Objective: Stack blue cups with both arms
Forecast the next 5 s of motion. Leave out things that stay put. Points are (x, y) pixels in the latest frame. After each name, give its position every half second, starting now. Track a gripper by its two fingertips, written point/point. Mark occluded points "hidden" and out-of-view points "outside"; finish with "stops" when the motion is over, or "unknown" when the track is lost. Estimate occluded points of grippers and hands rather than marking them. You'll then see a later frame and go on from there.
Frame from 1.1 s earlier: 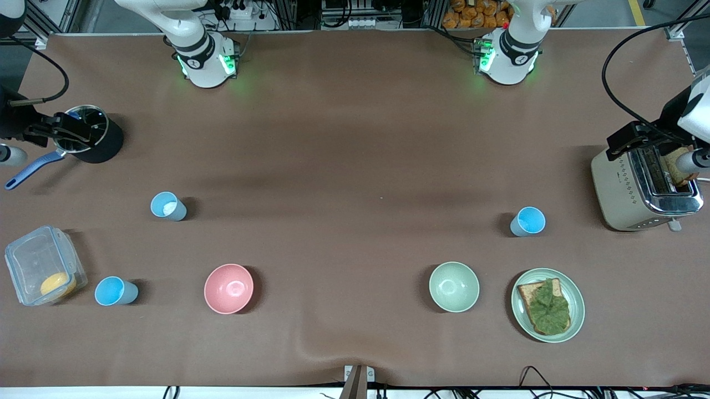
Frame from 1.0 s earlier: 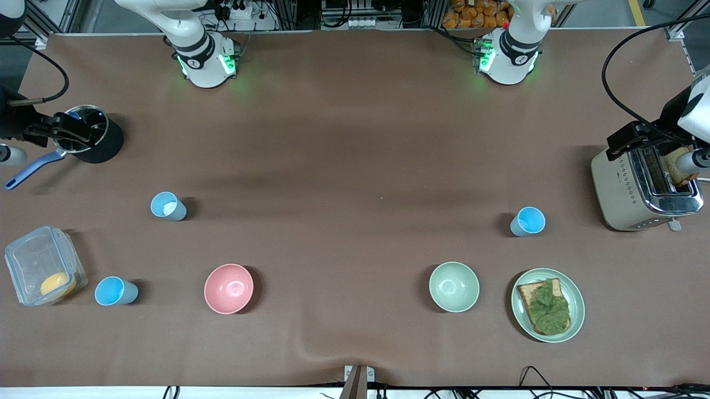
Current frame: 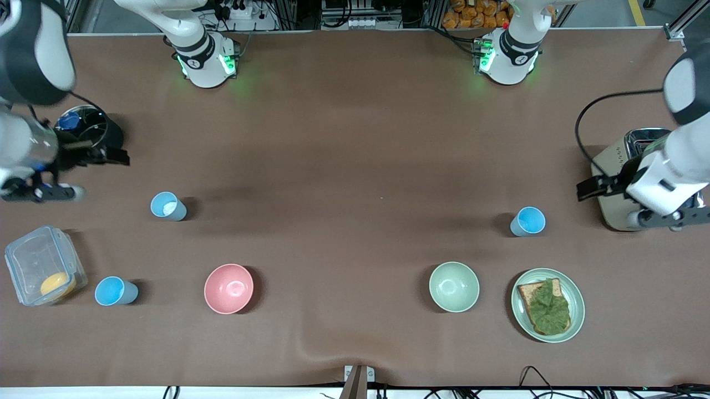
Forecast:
blue cup: (169, 206) (169, 206) (169, 206) (169, 206) (169, 209) (193, 205) (258, 197) (306, 193) (328, 194) stops
blue cup: (528, 222) (528, 222) (528, 222) (528, 222) (528, 222) (531, 227) (531, 225) (520, 217) (508, 208) (475, 202) (419, 191)
robot's left gripper: (582, 197)/(623, 194) (544, 218)/(579, 217) (529, 216)/(561, 214) (532, 218)/(559, 216) (537, 219)/(544, 219) (546, 227)/(547, 227) (555, 225)/(556, 225) (529, 214)/(530, 214) (528, 207)/(529, 207) (513, 203)/(514, 203) (460, 189)/(461, 189)
robot's right gripper: (87, 161)/(126, 160) (131, 202)/(165, 201) (153, 210)/(183, 209) (163, 212)/(185, 211) (174, 210)/(175, 210) (191, 207)/(192, 207) (268, 197)/(269, 197) (318, 197)/(318, 197) (333, 194)/(339, 197) (315, 190)/(341, 203) (246, 204)/(278, 213)

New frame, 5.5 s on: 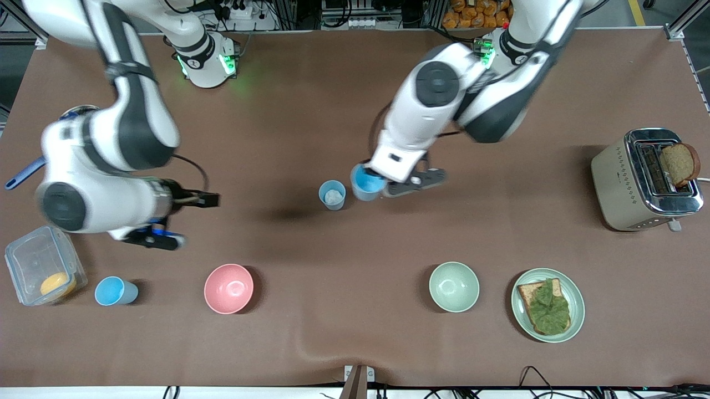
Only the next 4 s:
blue cup: (367, 182) (330, 181) (331, 188) stops
robot's left gripper: (378, 176)/(379, 175) (342, 172)/(343, 172) (343, 178)/(343, 178) (336, 190)/(350, 186) (472, 215)/(511, 203) (546, 196)/(592, 193) (576, 167)/(624, 167) (585, 162)/(632, 161) (585, 162)/(632, 160)
robot's right gripper: (180, 191)/(215, 196) (107, 173)/(146, 177) (55, 148)/(95, 154) (57, 154)/(97, 160) (53, 156)/(94, 159) stops

